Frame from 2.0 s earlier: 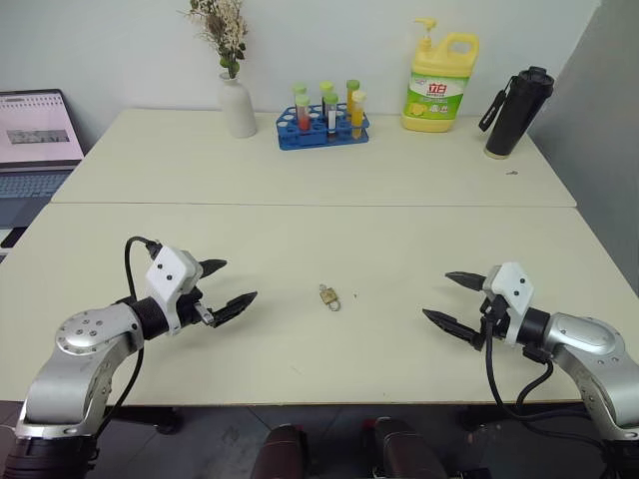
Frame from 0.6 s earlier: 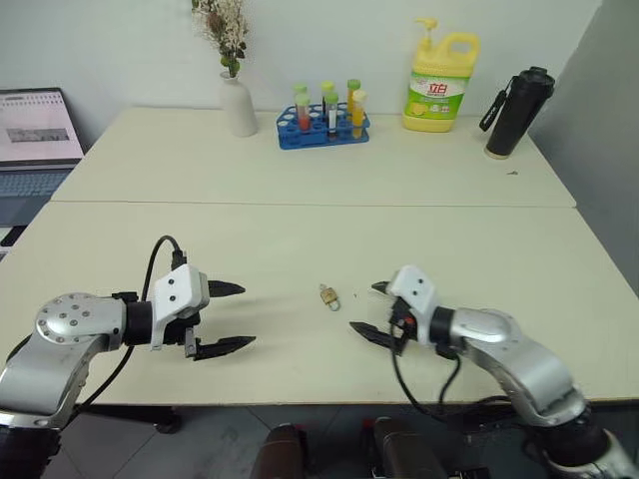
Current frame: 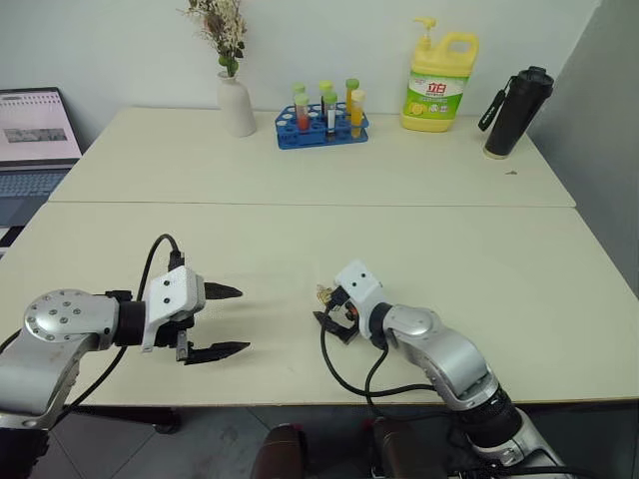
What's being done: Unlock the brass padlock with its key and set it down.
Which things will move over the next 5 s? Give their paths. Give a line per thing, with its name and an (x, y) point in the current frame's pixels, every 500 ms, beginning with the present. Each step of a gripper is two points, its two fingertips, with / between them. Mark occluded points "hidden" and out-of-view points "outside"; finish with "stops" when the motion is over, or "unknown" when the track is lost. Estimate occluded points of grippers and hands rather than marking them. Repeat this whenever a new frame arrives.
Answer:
brass padlock with key: (329, 297) (329, 297) (348, 282) (371, 264) (379, 253) (373, 248) (367, 243) stops
left gripper: (244, 294)/(251, 343) (246, 289)/(253, 340) (259, 273)/(271, 320) (277, 253)/(295, 295) (305, 240)/(322, 273) (330, 240)/(339, 258) (355, 241)/(356, 243) (357, 240)/(359, 245) (355, 230)/(361, 247) (354, 237)/(358, 249) (358, 244)/(359, 247)
right gripper: (333, 283)/(313, 312) (327, 283)/(306, 308) (345, 275)/(339, 288) (367, 255)/(366, 270) (375, 244)/(376, 260) (370, 239)/(370, 255) (364, 235)/(363, 250) stops

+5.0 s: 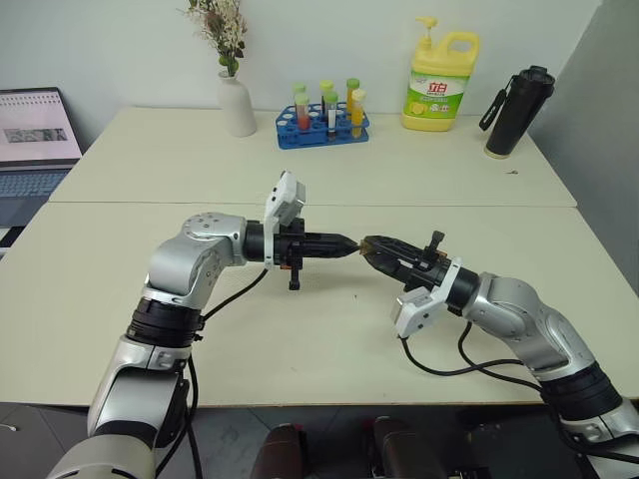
brass padlock with key: (367, 247) (368, 243) (376, 237) (367, 241) (366, 242) (365, 242) (365, 242) (366, 241) (367, 247) (367, 260) (367, 266)
left gripper: (358, 244)/(359, 247) (360, 241)/(360, 243) (368, 234)/(368, 237) (362, 227)/(365, 246) (365, 229)/(370, 250) (366, 233)/(371, 249) (369, 238)/(373, 245) (367, 238)/(370, 243) (367, 245)/(370, 250) (367, 257)/(369, 264) (367, 262)/(369, 270)
right gripper: (364, 238)/(363, 255) (365, 234)/(362, 251) (372, 227)/(369, 244) (364, 231)/(362, 250) (363, 233)/(361, 254) (363, 233)/(360, 255) (368, 235)/(366, 258) (393, 246)/(387, 266) (380, 252)/(379, 256) (377, 254)/(376, 258) (374, 262)/(373, 266)

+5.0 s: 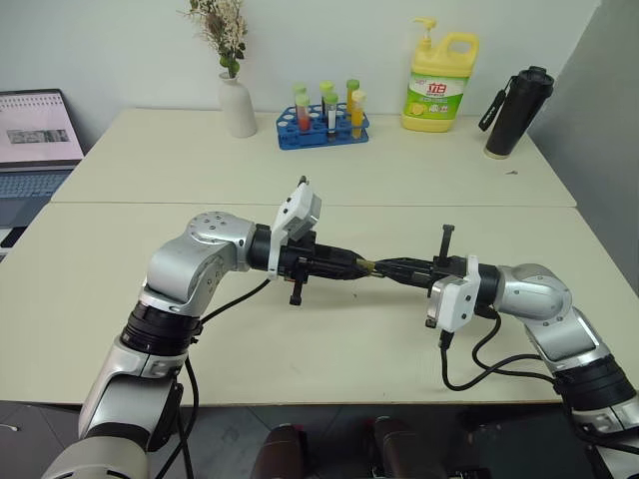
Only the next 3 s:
brass padlock with key: (367, 266) (366, 272) (365, 265) (371, 289) (366, 289) (362, 288) (359, 287)
left gripper: (367, 262)/(369, 270) (366, 264)/(369, 273) (366, 257)/(369, 265) (371, 284)/(374, 290) (367, 282)/(372, 289) (337, 258)/(344, 278) (302, 260)/(309, 289)
right gripper: (374, 262)/(373, 266) (372, 277)/(372, 281) (378, 287)/(378, 290) (405, 277)/(394, 320) (407, 283)/(396, 326) (412, 282)/(400, 324) (414, 277)/(402, 318)

